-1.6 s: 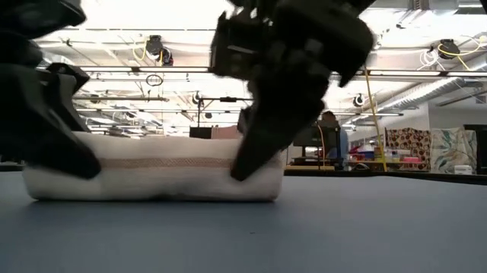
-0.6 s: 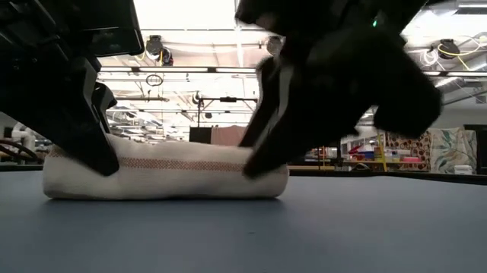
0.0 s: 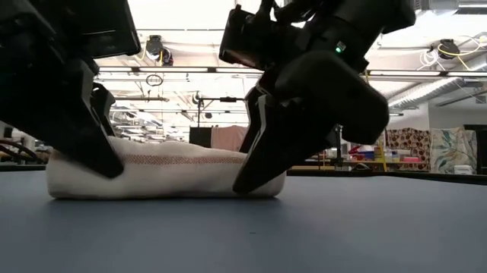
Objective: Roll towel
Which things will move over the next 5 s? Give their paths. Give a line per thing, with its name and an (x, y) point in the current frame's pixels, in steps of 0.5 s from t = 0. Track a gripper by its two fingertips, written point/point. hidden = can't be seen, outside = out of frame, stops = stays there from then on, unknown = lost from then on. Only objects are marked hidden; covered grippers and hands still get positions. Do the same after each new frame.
white towel with red stripes: (166, 169) (165, 167) (165, 166) (162, 165) (155, 165) (150, 165) (147, 166) (146, 168) stops
robot's left gripper: (123, 181)/(116, 186) (128, 98)/(104, 96) (138, 126)/(124, 142) (137, 157)/(125, 182) (132, 182)/(128, 195) (112, 182)/(105, 188) (105, 188)/(99, 193) (105, 188)/(97, 195) (106, 187)/(93, 196) (102, 190)/(93, 196) (102, 190)/(94, 196)
robot's right gripper: (240, 194)/(236, 180) (235, 195)/(233, 191) (235, 189)/(234, 194) (235, 184)/(235, 191) (244, 174)/(241, 182) (256, 144)/(246, 133) (238, 150)/(236, 132) (228, 182)/(227, 163) (227, 191)/(224, 174) (232, 173)/(226, 154) (234, 183)/(228, 161)

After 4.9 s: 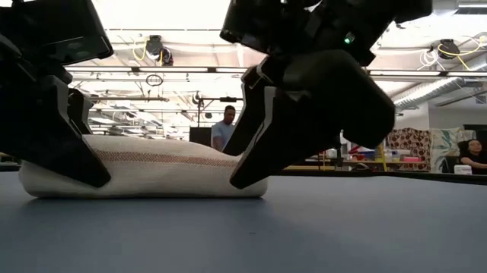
white towel with red stripes: (143, 168) (143, 168) (143, 168) (143, 167) (144, 165) (145, 163) (147, 166) (150, 169) (153, 169) stops
robot's left gripper: (102, 190)/(94, 196) (102, 190)/(93, 196) (102, 190)/(93, 196) (103, 189)/(94, 195) (111, 144)/(95, 147) (103, 100)/(52, 102) (113, 126)/(81, 158) (119, 164)/(94, 195) (109, 189)/(97, 203) (104, 189)/(94, 201) (104, 190)/(93, 202)
robot's right gripper: (234, 181)/(226, 156) (231, 177)/(228, 157) (238, 183)/(230, 164) (235, 187)/(232, 181) (235, 188)/(235, 189) (236, 189)/(238, 193) (238, 189)/(239, 194) (239, 189)/(240, 194) (253, 174)/(248, 176) (232, 123)/(234, 111) (207, 177)/(220, 156)

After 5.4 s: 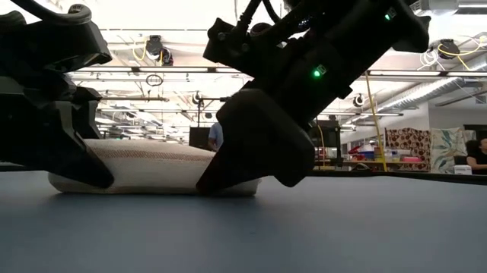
white towel with red stripes: (154, 168) (154, 168) (150, 167) (147, 166) (146, 166) (144, 166) (143, 164) (136, 164) (133, 165) stops
robot's left gripper: (104, 190)/(93, 202) (104, 190)/(94, 202) (106, 187)/(95, 199) (115, 132)/(88, 148) (120, 133)/(94, 155) (113, 160)/(96, 180) (102, 174)/(83, 193) (101, 173)/(80, 190) (93, 171)/(67, 187) stops
robot's right gripper: (202, 186)/(216, 167) (212, 172)/(225, 152) (208, 196)/(217, 188) (218, 208)/(224, 210) (218, 198)/(224, 207) (216, 190)/(221, 200) (217, 131)/(220, 135) (159, 126)/(172, 116) (174, 170)/(187, 162) (180, 140)/(191, 127) (184, 159)/(195, 139)

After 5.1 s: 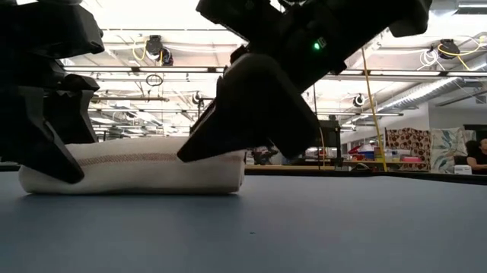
robot's left gripper: (95, 172)/(70, 188) (96, 172)/(70, 188) (97, 170)/(72, 186) (100, 110)/(75, 112) (107, 111)/(83, 124) (94, 154)/(78, 163) (87, 167)/(75, 173) (89, 173)/(76, 178) (90, 165)/(76, 167) (87, 172)/(73, 173) (86, 175)/(73, 177)
robot's right gripper: (183, 153)/(194, 133) (191, 170)/(202, 151) (197, 185)/(208, 174) (199, 197)/(209, 189) (197, 198)/(207, 196) (198, 201)/(208, 200) (203, 191)/(209, 189) (149, 81)/(167, 101) (112, 112)/(125, 116) (134, 133)/(135, 134) (187, 68)/(187, 69)

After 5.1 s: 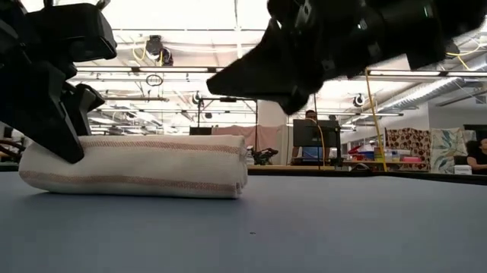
white towel with red stripes: (133, 166) (134, 167) (134, 167) (135, 167) (134, 168) (133, 168) (133, 167) (129, 171) (119, 170) (112, 167) (106, 167)
robot's left gripper: (86, 175)/(73, 176) (85, 179)/(71, 178) (89, 172)/(77, 169) (91, 165)/(79, 162) (95, 163)/(83, 159) (91, 135)/(80, 129) (165, 86)/(155, 78) (139, 164)/(136, 164) (120, 157)/(119, 157) (111, 138)/(111, 138) (112, 109)/(111, 108)
robot's right gripper: (208, 84)/(208, 85) (162, 105)/(163, 106) (158, 104)/(159, 105) (166, 143)/(167, 144) (167, 168)/(168, 168) (167, 177)/(168, 177) (167, 177)/(168, 178) (170, 186)/(170, 186) (171, 190)/(172, 191) (172, 192)/(173, 193) (172, 197)/(173, 197)

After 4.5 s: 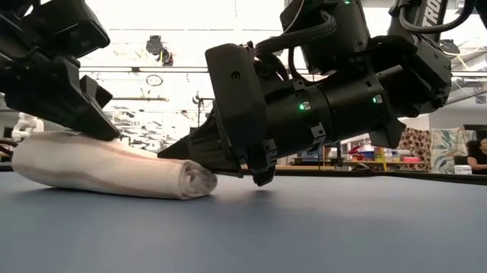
white towel with red stripes: (113, 167) (106, 167) (100, 167) (94, 167) (94, 166) (94, 166) (90, 171) (89, 173) (96, 175) (115, 172) (124, 171)
robot's left gripper: (112, 139)/(111, 139) (112, 109)/(112, 108) (106, 129)/(103, 128) (102, 150)/(101, 150) (106, 145)/(104, 144) (112, 123)/(97, 117) (67, 158)/(66, 158) (51, 160)/(50, 159) (40, 155)/(39, 154) (39, 153)/(38, 153) (51, 120)/(51, 120)
robot's right gripper: (172, 192)/(173, 193) (172, 197)/(173, 197) (163, 171)/(164, 172) (102, 118)/(104, 119) (119, 167)/(121, 167) (123, 178)/(124, 178) (121, 187)/(122, 187) (120, 197)/(122, 197) (126, 183)/(127, 183) (161, 168)/(162, 168) (172, 101)/(173, 102)

